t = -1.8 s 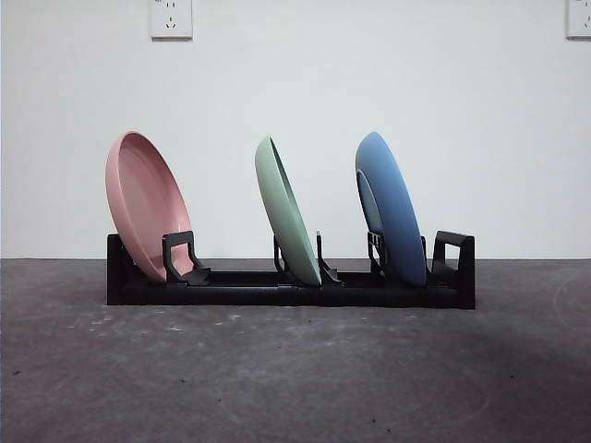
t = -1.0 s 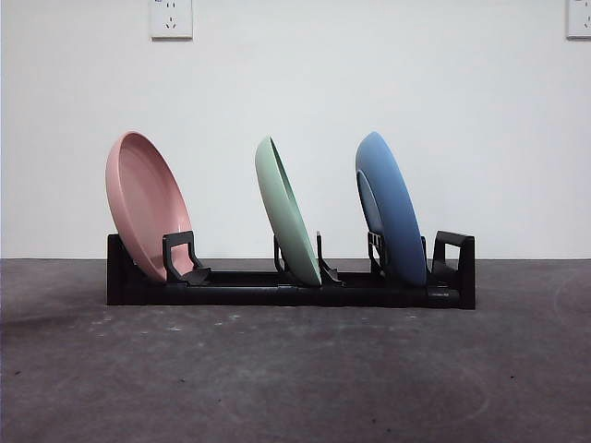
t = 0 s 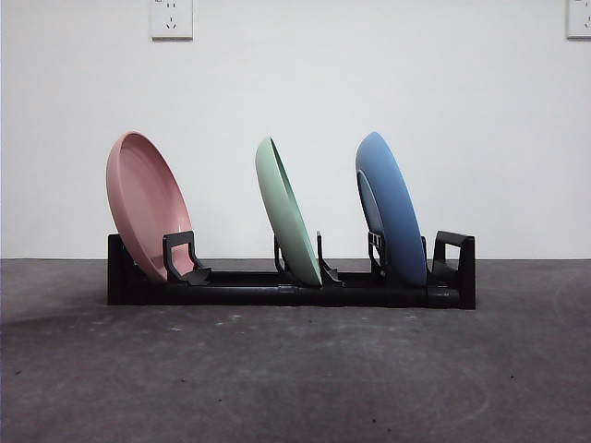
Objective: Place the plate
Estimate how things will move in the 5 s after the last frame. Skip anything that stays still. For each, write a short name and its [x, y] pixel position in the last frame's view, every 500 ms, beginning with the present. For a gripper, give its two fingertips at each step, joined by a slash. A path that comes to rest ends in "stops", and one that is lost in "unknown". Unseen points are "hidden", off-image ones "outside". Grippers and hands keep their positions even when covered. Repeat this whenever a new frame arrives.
blue plate: [392, 209] [392, 209] [392, 209] [392, 209] [392, 209] [392, 209] [392, 209] [416, 111] [447, 106] [455, 152] [367, 285]
right gripper: outside outside outside outside [397, 39]/[439, 102] [344, 129]/[393, 157] [358, 152]/[379, 154] [391, 38]/[405, 33] [399, 28]/[417, 16] [377, 86]/[399, 66] [273, 283]/[292, 254]

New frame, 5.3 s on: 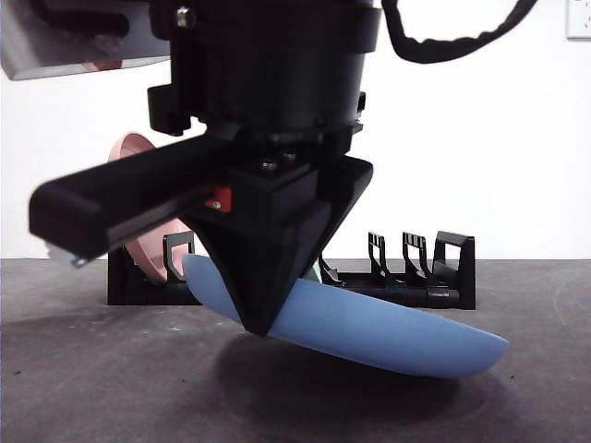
blue plate: [345, 321] [331, 370] stops
pink plate: [149, 207] [149, 207] [149, 207] [149, 207] [149, 207] [149, 207] [149, 207] [147, 206] [145, 203] [149, 177] [167, 112]
left gripper: [54, 15]/[97, 0] [52, 16]/[97, 0] [42, 57]/[106, 1] [40, 81]/[117, 70] [84, 106]/[151, 143] [106, 125]/[152, 158] [111, 135]/[135, 152] [116, 138]/[127, 146] [118, 132]/[125, 140] [121, 107]/[129, 115] [119, 50]/[127, 58]
right gripper: [259, 335]/[277, 304] [239, 322]/[316, 265] [331, 0]/[397, 20] [470, 0]/[515, 36] [517, 0]/[553, 37] [521, 0]/[555, 27] [520, 0]/[554, 25] stops

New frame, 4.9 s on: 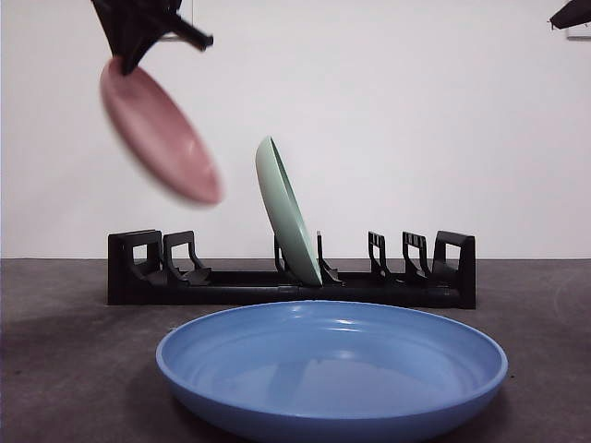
pink plate: [161, 131] [183, 63] hidden [240, 2] [255, 116] [309, 261] [326, 322] [330, 352] stops
left gripper: [117, 66]/[125, 75] [123, 12]/[133, 15] outside outside [122, 79]/[144, 65] [192, 237]/[212, 224] [205, 288]/[225, 274] [207, 269]/[252, 247] [146, 160]/[232, 95] outside outside
right gripper: [518, 0]/[551, 22] [517, 0]/[550, 21] [518, 0]/[550, 22] [540, 0]/[571, 40] [554, 0]/[585, 34] outside outside outside outside [519, 0]/[544, 1] [401, 0]/[424, 29]

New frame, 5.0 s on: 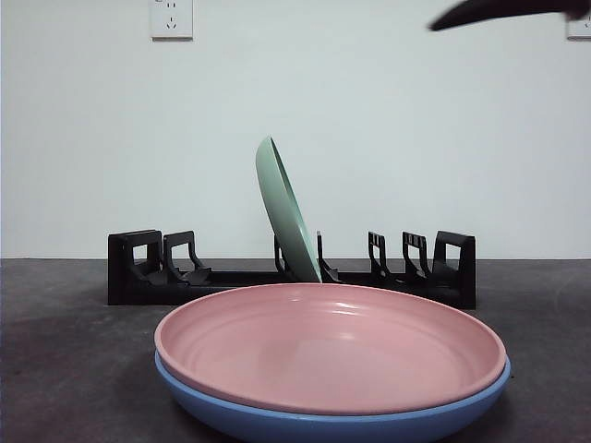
green plate: [287, 211] [287, 211] [287, 211] [287, 211] [287, 211] [285, 197] [289, 133] [320, 53] [355, 17] [370, 75] [358, 216]
right gripper: [406, 0]/[429, 28] [302, 27]/[333, 70] [260, 105]/[303, 143] [246, 142]/[283, 167] [253, 146]/[272, 154] [253, 138]/[267, 137] [254, 89]/[268, 86] outside outside outside [267, 187]/[289, 163]

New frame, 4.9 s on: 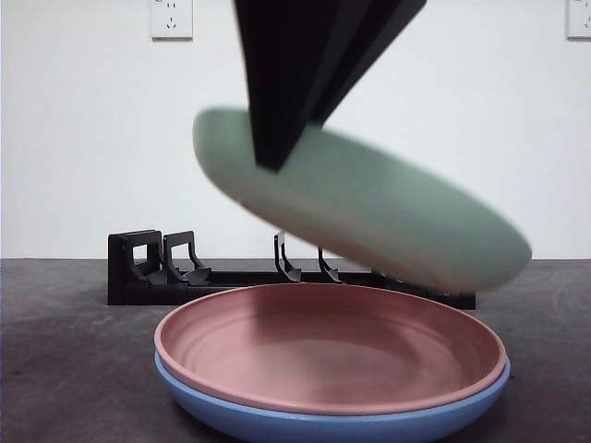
green plate: [361, 202] [346, 268] [333, 326] [333, 342] stops
right gripper: [271, 170]/[293, 146] [255, 254]/[276, 230] [237, 301]/[273, 275] [251, 180]/[342, 162] [361, 25]/[447, 48] outside outside outside outside outside outside

